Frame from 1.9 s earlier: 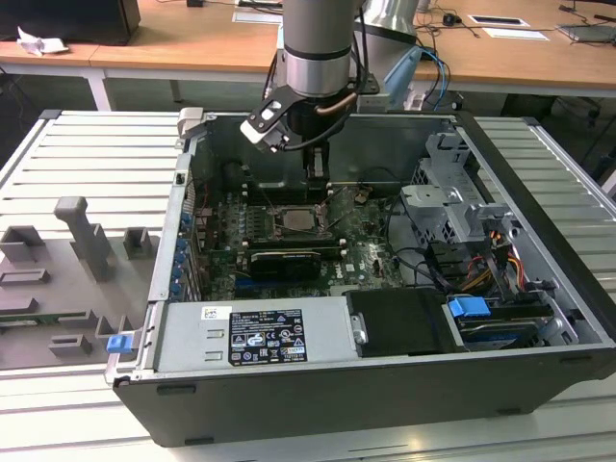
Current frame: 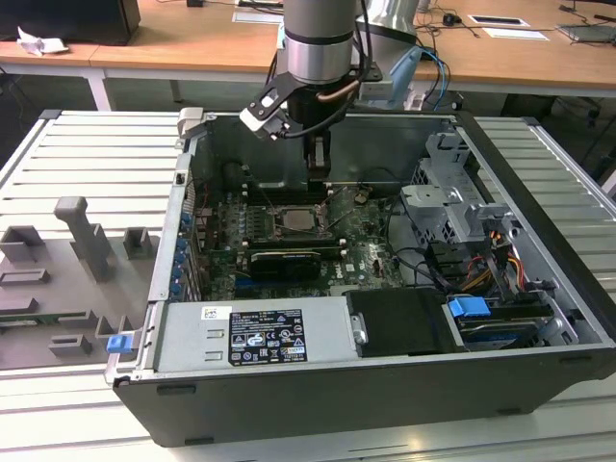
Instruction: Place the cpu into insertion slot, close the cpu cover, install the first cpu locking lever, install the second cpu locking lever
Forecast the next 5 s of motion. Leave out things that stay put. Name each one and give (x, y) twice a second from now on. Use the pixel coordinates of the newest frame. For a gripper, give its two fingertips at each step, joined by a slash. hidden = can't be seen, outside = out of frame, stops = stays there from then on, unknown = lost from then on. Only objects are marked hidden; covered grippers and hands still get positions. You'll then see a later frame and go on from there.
gripper: (315, 194)/(315, 193) (319, 191)/(319, 190) (321, 191)/(321, 190) (322, 190)/(322, 190) (323, 190)/(323, 190) (324, 190)/(324, 190) (327, 190)/(326, 190) (332, 190)/(332, 190) (340, 190)/(340, 190) (346, 193)/(346, 193) (356, 195)/(356, 195)

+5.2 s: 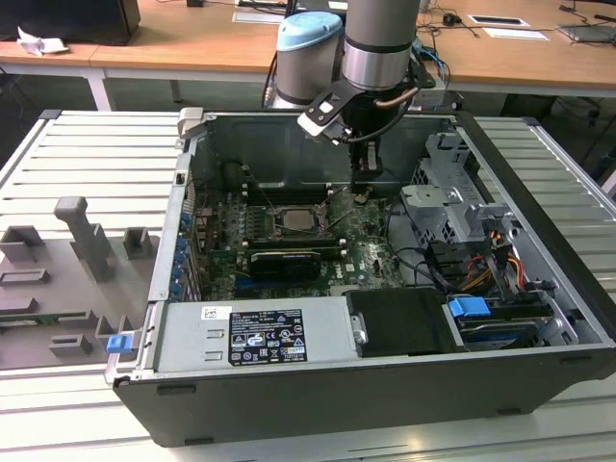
metal cpu cover: (335, 208) (335, 208) (333, 207) (329, 206) (327, 206) (326, 205) (324, 205) (323, 205) (322, 205) (322, 205) (315, 209)
gripper: (358, 195)/(358, 195) (363, 198)/(363, 197) (358, 201)/(358, 201) (350, 202)/(350, 201) (346, 202)/(346, 201) (343, 202)/(343, 202) (341, 202)/(341, 202) (339, 202)/(339, 202) (337, 202)/(337, 202) stops

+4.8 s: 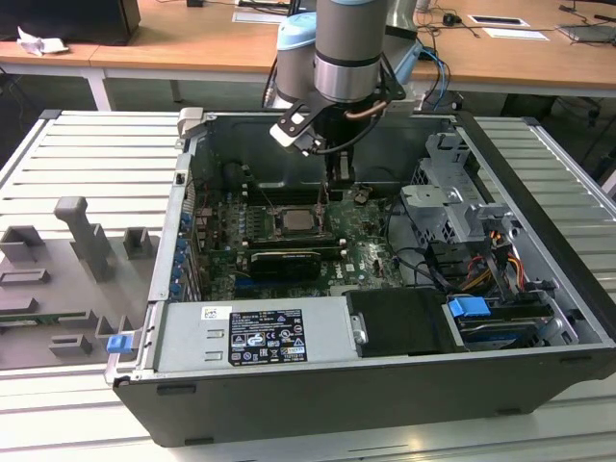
metal cpu cover: (321, 205) (305, 214) (301, 218) stops
metal cpu locking lever: (265, 195) (266, 195) (280, 196) (294, 197) stops
gripper: (334, 202)/(334, 202) (333, 202)/(333, 202) (332, 203)/(332, 202) (331, 203)/(331, 202) (329, 203)/(329, 202) (328, 203)/(328, 202) (327, 203)/(327, 202) (326, 203)/(326, 202) (322, 203)/(322, 203) (316, 203)/(316, 203) (312, 203)/(312, 203)

